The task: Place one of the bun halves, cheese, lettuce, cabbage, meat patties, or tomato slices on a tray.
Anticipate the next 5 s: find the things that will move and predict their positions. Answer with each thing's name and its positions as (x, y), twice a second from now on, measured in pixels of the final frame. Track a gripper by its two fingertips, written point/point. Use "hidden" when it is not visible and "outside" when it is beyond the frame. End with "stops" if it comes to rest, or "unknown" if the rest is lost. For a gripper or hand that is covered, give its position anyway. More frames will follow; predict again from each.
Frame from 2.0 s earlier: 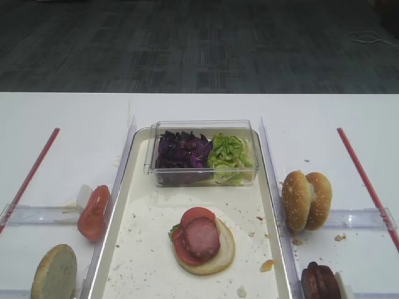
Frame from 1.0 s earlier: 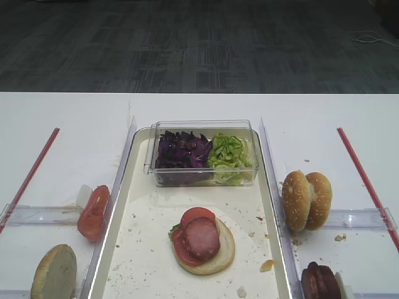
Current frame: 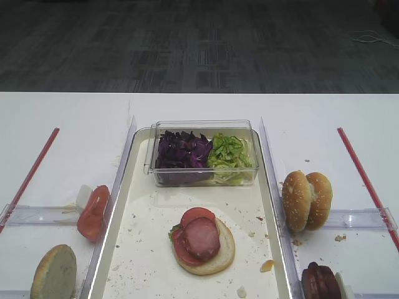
sesame top bun half: (296, 201) (296, 201) (296, 201) (296, 201) (296, 201) (296, 201) (296, 201) (295, 201) (293, 199) (291, 190) (259, 191)
robot's right gripper: outside outside (391, 178)/outside (382, 174)/outside (311, 174)/(353, 173) (269, 186)/(311, 185) (261, 196)/(301, 196) (269, 205)/(296, 203) (281, 205)/(292, 204) (279, 191)/(290, 190) (264, 192)/(275, 192)

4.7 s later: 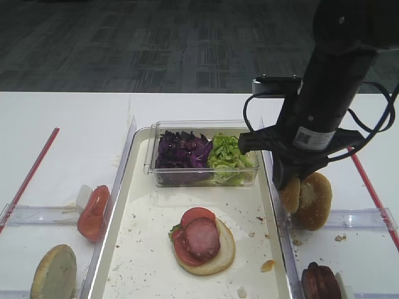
sesame top bun half: (290, 186) (235, 195) (184, 172) (185, 205) (189, 224) (196, 232) (204, 238) stops
robot's right gripper: (277, 185)/(288, 184) (227, 194)/(238, 195) (175, 169)/(184, 173) (177, 202)/(185, 205) (182, 219)/(190, 221) (191, 231)/(199, 233) (193, 241)/(225, 245) (200, 243)/(235, 245) (205, 236)/(240, 236) (198, 195)/(235, 196) (203, 155)/(244, 157)

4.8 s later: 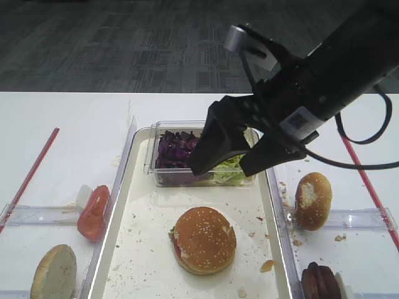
robot's right gripper: (197, 166)/(236, 168) (245, 166)/(287, 159) (281, 166)/(326, 154) (328, 150)/(377, 145) (389, 142)/outside (397, 155)/outside outside outside outside outside outside

